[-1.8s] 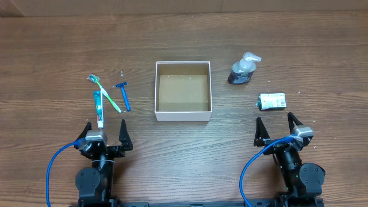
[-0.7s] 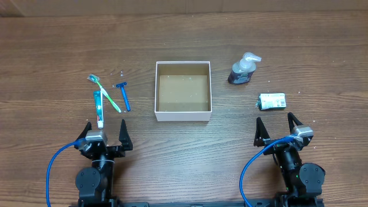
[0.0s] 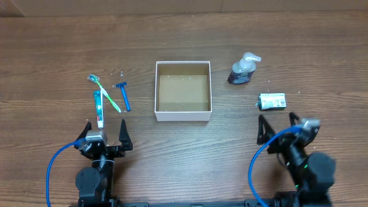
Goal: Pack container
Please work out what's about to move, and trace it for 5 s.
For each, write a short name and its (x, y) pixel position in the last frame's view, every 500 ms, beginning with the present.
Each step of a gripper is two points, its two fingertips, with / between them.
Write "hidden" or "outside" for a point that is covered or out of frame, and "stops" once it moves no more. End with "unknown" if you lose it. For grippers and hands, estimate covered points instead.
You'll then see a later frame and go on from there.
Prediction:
clear pump soap bottle: (243, 70) (243, 70) (243, 70) (243, 70) (243, 70) (245, 72) (206, 73) (176, 75) (173, 76) (170, 77) (170, 78)
robot's right gripper: (261, 116)/(290, 114) (244, 50)/(268, 53) (245, 56)/(272, 58) (235, 55)/(259, 56) (242, 57)/(249, 57) (250, 51)/(256, 51) (187, 47)/(194, 46) (176, 55)/(183, 54) (174, 58)/(180, 57) (166, 57)/(177, 56) (161, 57)/(184, 52)

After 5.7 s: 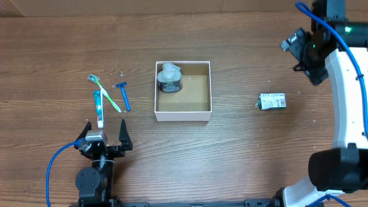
green and white soap packet: (272, 101) (272, 101) (272, 102) (269, 99) (262, 91) (215, 79) (195, 80) (196, 88) stops
robot's left gripper: (92, 123)/(122, 120) (92, 123)/(122, 120) (92, 123)/(122, 120) (92, 123)/(122, 120) (92, 123)/(122, 120) (92, 123)/(122, 120) (92, 123)/(122, 120) (92, 123)/(122, 120) (92, 123)/(122, 120) (91, 123)/(122, 120) (96, 84)/(127, 81)
robot's right gripper: (287, 55)/(308, 78) (266, 91)/(280, 114) (267, 94)/(280, 113) (267, 95)/(277, 107) (262, 94)/(272, 100) (212, 72)/(223, 70) (194, 79)/(203, 78) (185, 81)/(202, 80) (196, 78)/(219, 79) (284, 71)/(311, 87) (284, 71)/(311, 87)

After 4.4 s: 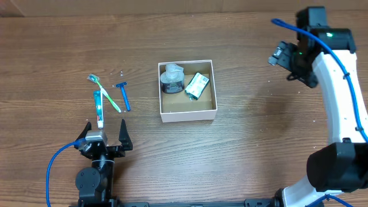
blue razor: (124, 95) (124, 95) (124, 95) hidden hidden hidden (194, 104) stops
green toothbrush: (104, 93) (104, 93) (104, 93) (104, 93) (104, 93) (104, 93) (104, 93) (104, 93) (104, 93) (116, 64) (131, 29)
robot's left gripper: (92, 123)/(122, 120) (88, 89)/(120, 86) (115, 95)/(134, 87) (126, 94)/(127, 94) (163, 43)/(163, 43) (197, 102)/(197, 102) (204, 62)/(206, 78) (91, 75)/(110, 67) (102, 90)/(118, 82) (106, 93)/(117, 87) (118, 30)/(119, 30)
robot's right gripper: (277, 65)/(305, 80) (284, 71)/(311, 87) stops

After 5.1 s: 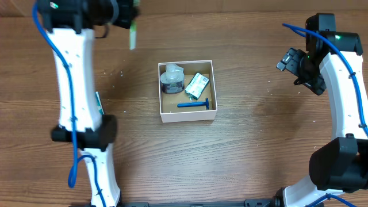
green toothbrush: (134, 22) (157, 56) (180, 90) (193, 110) stops
small toothpaste tube: (99, 109) (99, 109) (99, 109) (99, 109) (99, 109) (99, 110) (104, 106) (115, 94) (120, 90) (121, 90) (123, 86)
robot's left gripper: (139, 12)/(140, 12) (192, 75)/(192, 75) (192, 102)/(191, 104) (205, 33)/(216, 64) (88, 45)/(118, 36) (87, 92)/(114, 80) (98, 113)/(120, 99) (109, 102)/(113, 100) (106, 62)/(116, 59) (113, 92)/(123, 89) (124, 94)/(126, 94)

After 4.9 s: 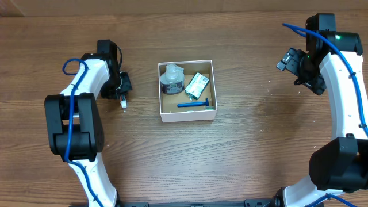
small toothpaste tube: (122, 90) (126, 68) hidden (152, 76) (152, 76) (152, 76) (152, 76) (151, 75) (147, 63) (147, 51) (173, 71)
robot's left gripper: (122, 95)/(124, 94) (127, 74)/(129, 74) (193, 73)/(194, 74) (169, 55)/(179, 61) (127, 68)/(148, 74) (135, 76)/(152, 83) (138, 69)/(155, 78) (140, 72)/(155, 80) (148, 76)/(149, 77) (141, 49)/(141, 49) (180, 69)/(181, 70)

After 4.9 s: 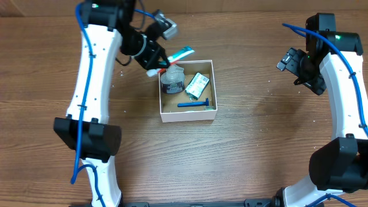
small toothpaste tube: (171, 61) (184, 111) stops
robot's left gripper: (169, 65)/(170, 65) (180, 70)/(185, 77) (161, 64)/(186, 79) (112, 55)/(143, 62) (72, 55)/(113, 68) (102, 109)/(136, 120) (103, 118)/(134, 126) stops
robot's right gripper: (284, 71)/(311, 87) (284, 71)/(311, 87) (284, 71)/(311, 87) (284, 71)/(311, 87) (284, 71)/(311, 87) (284, 71)/(311, 87) (284, 71)/(311, 87) (284, 71)/(311, 87) (319, 81)/(353, 103) (300, 89)/(333, 89) (273, 111)/(305, 108)

